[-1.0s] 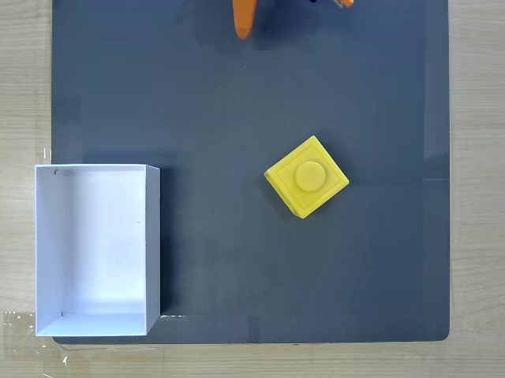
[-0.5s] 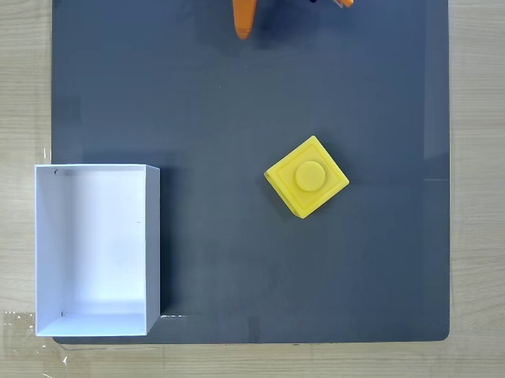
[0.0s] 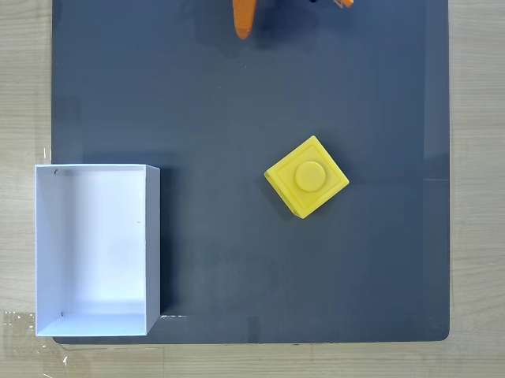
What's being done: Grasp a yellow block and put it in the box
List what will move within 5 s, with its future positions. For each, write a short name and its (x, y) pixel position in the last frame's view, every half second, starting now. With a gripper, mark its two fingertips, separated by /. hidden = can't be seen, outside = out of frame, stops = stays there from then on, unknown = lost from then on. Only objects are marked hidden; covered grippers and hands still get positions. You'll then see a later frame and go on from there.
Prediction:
yellow block: (306, 177) (306, 177) (306, 177) (306, 177) (306, 177) (306, 177) (306, 177) (306, 177) (306, 177) (306, 177) (332, 208)
gripper: (247, 37)/(247, 37) (247, 37)/(247, 37) (247, 37)/(247, 37) (247, 38)/(247, 38) (268, 55)/(273, 71) (272, 98)/(297, 146) (268, 171)/(307, 207) (274, 161)/(335, 214) (271, 152)/(325, 202) (280, 178)/(309, 211) (296, 208)/(344, 251)

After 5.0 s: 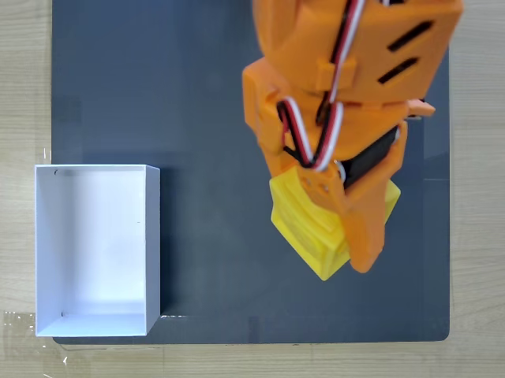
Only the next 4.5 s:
yellow block: (332, 208) (93, 276) (57, 248) (76, 249) (89, 269) (77, 265) stops
gripper: (296, 208)/(344, 251) (79, 257)/(84, 318) (56, 233)/(40, 283) (64, 236)/(50, 281) (86, 217)/(69, 286) (66, 248)/(44, 301) (275, 41)/(277, 44) (263, 29)/(263, 31) (254, 38)/(255, 39) (257, 38)/(257, 39)

